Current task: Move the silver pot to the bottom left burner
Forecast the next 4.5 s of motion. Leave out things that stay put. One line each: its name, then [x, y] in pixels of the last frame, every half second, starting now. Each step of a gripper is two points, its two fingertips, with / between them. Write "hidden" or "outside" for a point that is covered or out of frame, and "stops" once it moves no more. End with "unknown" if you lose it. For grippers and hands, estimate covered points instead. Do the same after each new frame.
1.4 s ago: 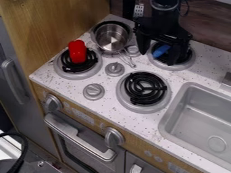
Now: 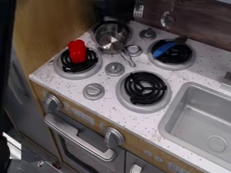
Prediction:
silver pot: [112, 40] [112, 40] [112, 40] [112, 40] [112, 40] [132, 30] [143, 30] [145, 57] [150, 75] [148, 80]
black robot gripper: [98, 25]/[122, 30] [89, 28]/[110, 34] [85, 34]/[104, 38] [90, 40]/[103, 41] [93, 41]/[97, 42] [114, 29]/[118, 30] [120, 30]/[125, 31] [120, 56]/[126, 56] [126, 72]/[131, 73] [125, 77]/[131, 78]

